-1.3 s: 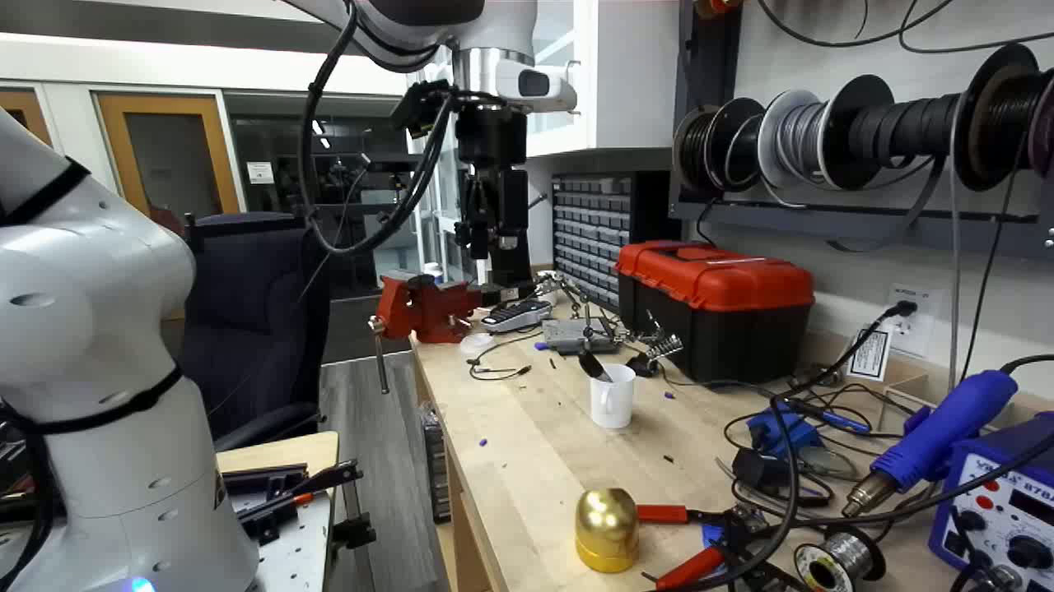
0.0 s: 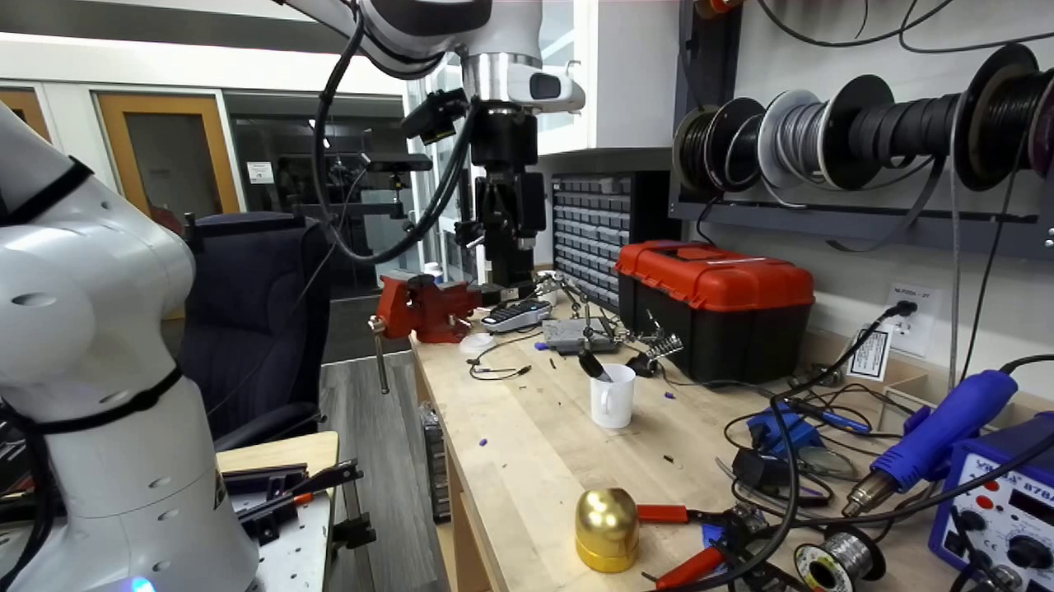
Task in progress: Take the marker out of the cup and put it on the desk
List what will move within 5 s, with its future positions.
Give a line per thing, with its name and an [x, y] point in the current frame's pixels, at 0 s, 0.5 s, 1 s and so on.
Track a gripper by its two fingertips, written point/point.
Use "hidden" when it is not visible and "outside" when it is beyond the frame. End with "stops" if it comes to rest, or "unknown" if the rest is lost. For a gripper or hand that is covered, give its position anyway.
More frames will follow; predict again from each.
gripper: [523, 271]/[496, 260] [551, 296]/[519, 285] [573, 335]/[538, 320] [598, 344]/[561, 328] [602, 353]/[565, 337] [597, 358]/[561, 340] [595, 363]/[559, 345] [593, 376]/[557, 356] [597, 374]/[559, 355] [598, 379]/[560, 359] [609, 379]/[572, 361]

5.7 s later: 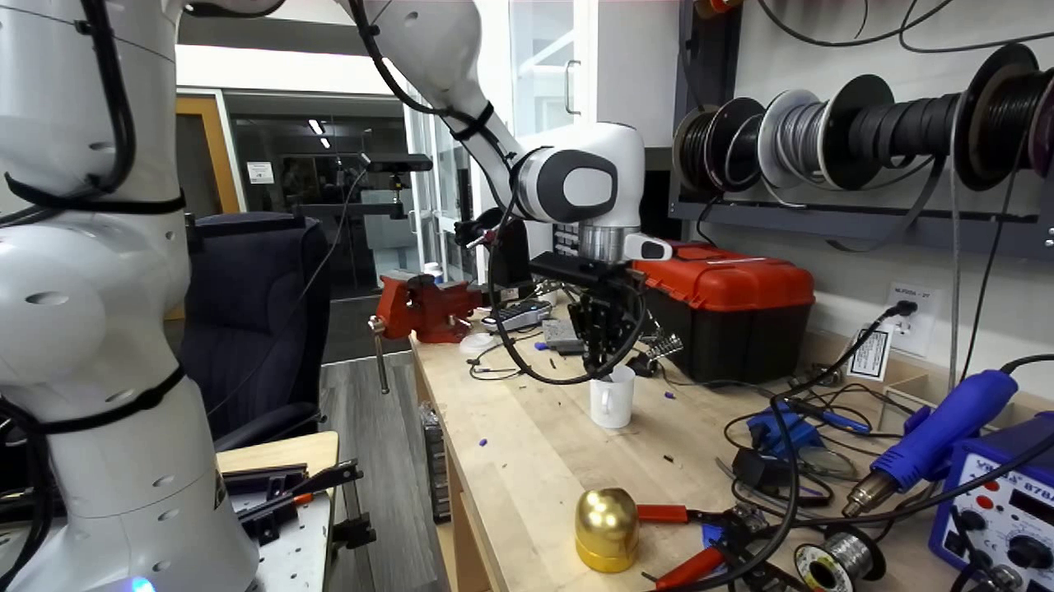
black and gray marker: [606, 381] [608, 377] [613, 363] [626, 338] [629, 311] [616, 307] [600, 327] [603, 352] [609, 363] [606, 377] [591, 401]
gripper: [606, 373]/[595, 368] [608, 368]/[597, 363] [613, 356]/[602, 352] [627, 325]/[615, 323] [631, 296]/[618, 295] [617, 289]/[604, 288] [595, 316]/[583, 315] [592, 345]/[582, 344] [612, 344]/[601, 343] [592, 369]/[583, 366] [577, 394]/[569, 390]

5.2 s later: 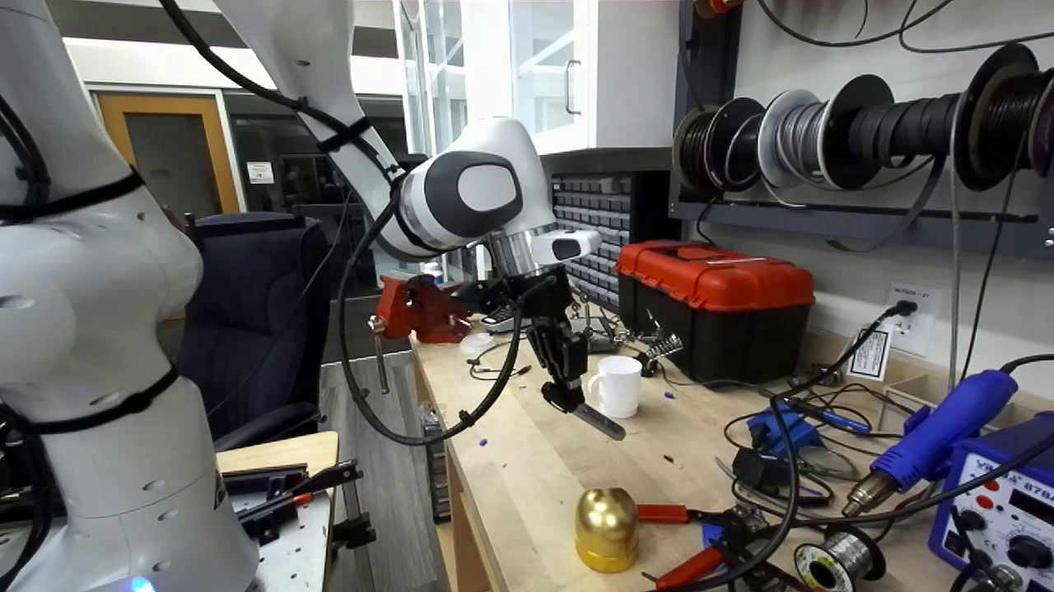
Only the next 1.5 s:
black and gray marker: [585, 411] [589, 428] [574, 446] [570, 438]
gripper: [576, 401]/[568, 397] [581, 418]/[573, 413] [593, 420]/[571, 407] [598, 414]/[570, 395]

